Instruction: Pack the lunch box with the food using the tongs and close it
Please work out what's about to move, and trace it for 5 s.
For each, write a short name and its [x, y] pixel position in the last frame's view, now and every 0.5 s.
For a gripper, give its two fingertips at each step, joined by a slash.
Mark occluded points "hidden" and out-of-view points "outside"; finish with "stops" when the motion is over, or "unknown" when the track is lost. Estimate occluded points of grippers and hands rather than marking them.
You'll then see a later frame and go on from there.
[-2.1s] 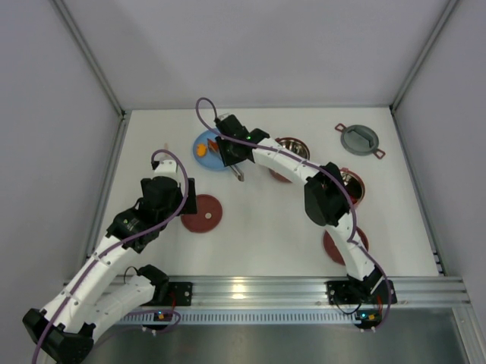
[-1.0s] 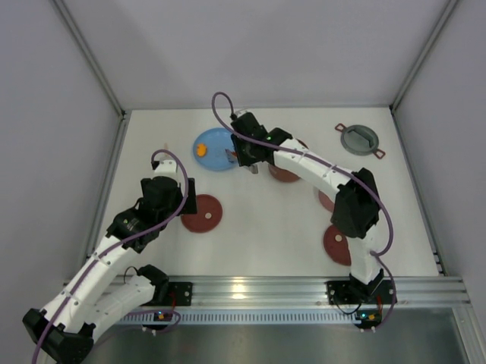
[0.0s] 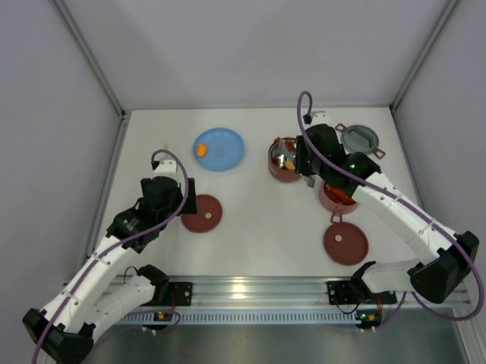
metal tongs: [297, 164] [305, 174] [306, 174] [327, 174] [342, 192] [352, 203] [351, 203] [331, 184] [275, 146] [227, 142] [218, 150]
red food piece: [287, 145] [297, 158] [298, 158] [316, 153] [336, 170] [347, 184] [345, 190] [344, 193] [344, 193] hidden hidden
robot's right gripper: [297, 161]/[304, 161] [303, 171]/[310, 170] [304, 170]/[311, 170] [326, 173]/[333, 174] [348, 195]/[355, 197] [351, 203]/[360, 205] [350, 202]/[362, 205] [335, 174]/[346, 176] [259, 141]/[269, 140] [219, 147]/[228, 145] [213, 150]/[223, 148]

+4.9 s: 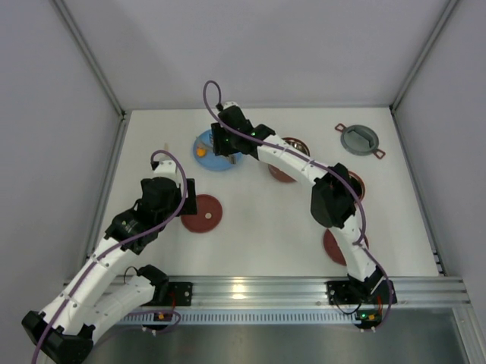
metal tongs: [219, 150] [216, 153] [214, 155] [215, 153] [218, 151] [219, 152] [218, 156] [221, 165] [229, 175] [235, 180] [237, 180]
orange food piece: [201, 149] [202, 148] [202, 147] [205, 151] [209, 155] [209, 155] [208, 154] [209, 155] [211, 152] stops
robot's right gripper: [214, 151]/[224, 149] [210, 155]/[220, 152] [209, 157]/[218, 155] [210, 161]/[217, 159] [215, 153]/[221, 151] [216, 155]/[225, 152] [215, 161]/[226, 157] [216, 167]/[224, 164] [221, 165]/[226, 164] [220, 162]/[230, 159] [239, 189]/[260, 183]

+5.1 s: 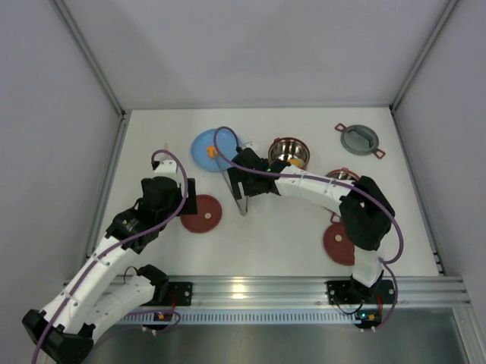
metal tongs: [237, 180] [237, 180] [238, 180] [238, 181] [236, 181] [242, 179] [245, 168] [245, 163] [225, 152] [218, 164] [217, 166]
orange food piece: [212, 152] [212, 152] [213, 151] [213, 151] [212, 152] [206, 158] stops
blue plate: [216, 150] [216, 150] [216, 150] [216, 150] [216, 150] [209, 154] stops
robot's right gripper: [238, 193]/[260, 187] [227, 191]/[251, 186] [227, 196]/[250, 191] [227, 195]/[250, 191] [231, 195]/[246, 192] [239, 193]/[247, 192] [240, 183]/[248, 181] [240, 177]/[248, 176] [221, 161]/[229, 159] [217, 175]/[226, 172] [216, 176]/[225, 173]

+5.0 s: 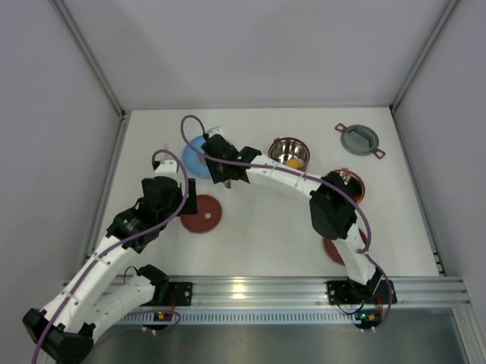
metal tongs: [216, 166] [217, 169] [218, 174] [218, 174] [219, 173] [226, 166] [239, 161] [285, 161] [296, 168] [296, 168] [284, 173]
orange food piece: [206, 159] [207, 158] hidden hidden hidden hidden [226, 142] [275, 137] [287, 143] [283, 153] [279, 161]
robot's right gripper: [216, 176]/[224, 173] [219, 182]/[227, 178] [219, 184]/[227, 180] [220, 184]/[227, 181] [222, 183]/[228, 181] [223, 177]/[229, 174] [240, 166]/[247, 164] [287, 169]/[294, 168] [297, 176]/[304, 175] [295, 177]/[307, 176] [294, 174]/[305, 173]

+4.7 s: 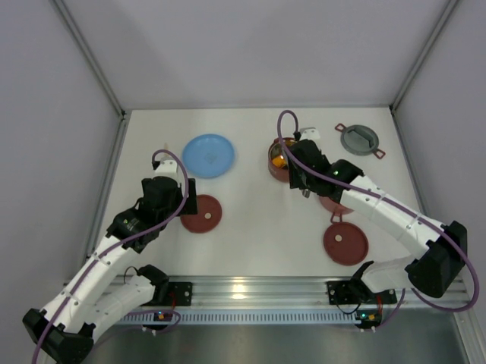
metal tongs: [295, 168] [274, 177] [260, 202] [257, 219] [256, 225] [255, 229] stops
robot's right gripper: [295, 177]/[307, 176] [277, 175]/[288, 173] [265, 222]/[275, 218] [255, 229]/[266, 225] [256, 237]/[269, 232] [253, 240]/[273, 232] [287, 207]/[306, 208] [329, 222]/[345, 229] [327, 232]/[337, 236] [323, 232]/[330, 235] [324, 236]/[325, 236]

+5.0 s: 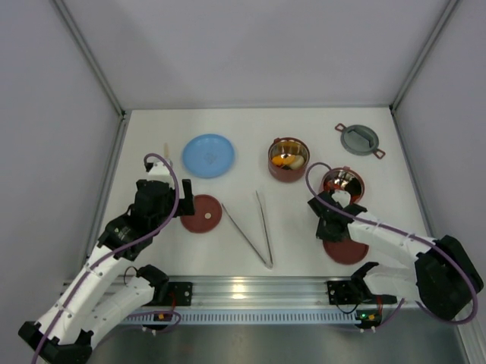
dark red round lid: [345, 243] [346, 240] [348, 193] [345, 188] stops
robot's right gripper: [324, 236]/[325, 236] [326, 230]/[327, 231] [329, 182]/[330, 182] [327, 175]/[327, 175] [322, 177]/[323, 177] [326, 181]/[326, 181] [322, 180]/[330, 182] [326, 173]/[335, 176] [340, 169]/[355, 175] [340, 172]/[359, 179] [337, 185]/[356, 192]

